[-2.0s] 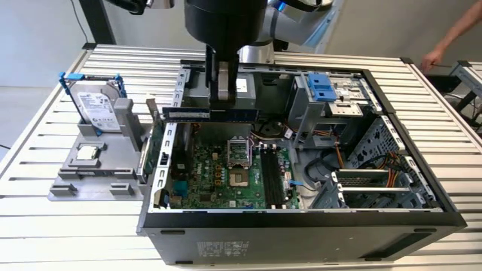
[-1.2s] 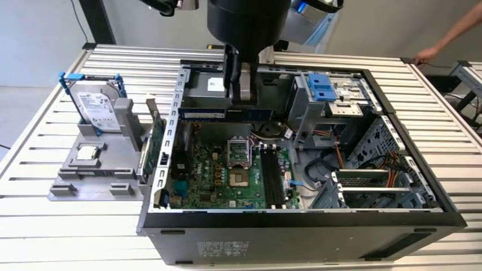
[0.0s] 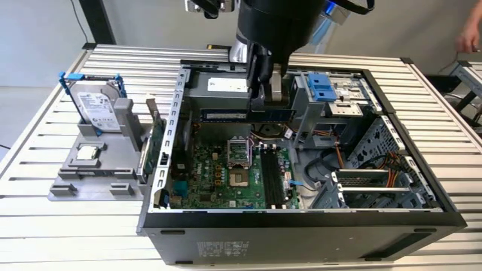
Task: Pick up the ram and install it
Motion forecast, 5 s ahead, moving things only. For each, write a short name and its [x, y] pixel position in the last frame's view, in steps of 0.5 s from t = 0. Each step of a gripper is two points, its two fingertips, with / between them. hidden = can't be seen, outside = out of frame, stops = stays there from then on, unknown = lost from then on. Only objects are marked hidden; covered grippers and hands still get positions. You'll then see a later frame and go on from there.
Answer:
blue RAM stick: [247, 116] [255, 116] [263, 116] [271, 117] [275, 117] [278, 118] [281, 118] [282, 118] [282, 117] [284, 112] [285, 108]
gripper: [254, 116]/[254, 116] [262, 116]/[262, 116] [270, 116]/[270, 116] [277, 116]/[277, 116] [279, 116]/[279, 116] [285, 117]/[285, 117] [287, 118]/[287, 118] [287, 118]/[287, 118] [287, 116]/[287, 116] [289, 112]/[289, 112] [290, 107]/[290, 107]

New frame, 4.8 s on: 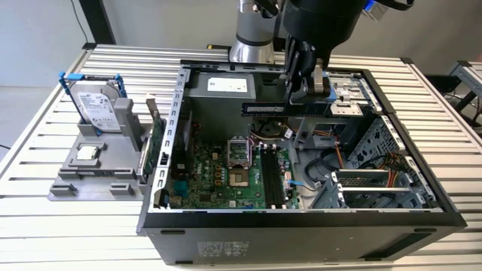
blue RAM stick: [285, 110] [286, 106] [286, 102] [287, 99] stops
gripper: [290, 109]/[290, 109] [290, 105]/[290, 105] [290, 101]/[290, 101] [290, 98]/[290, 98] stops

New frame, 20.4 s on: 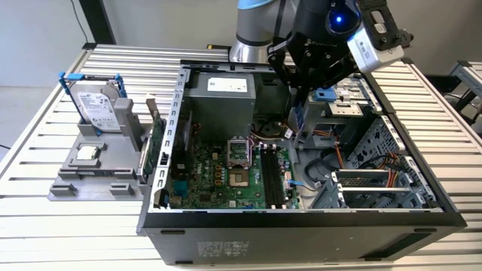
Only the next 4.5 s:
blue RAM stick: [297, 102] [297, 103] [297, 104] [297, 105] [297, 109] [297, 112] [297, 115] [297, 118] stops
gripper: [297, 104]/[297, 104] [297, 105]/[297, 105] [297, 105]/[297, 105] [296, 106]/[296, 106] [295, 109]/[295, 109] [295, 112]/[295, 112] [297, 115]/[297, 115] stops

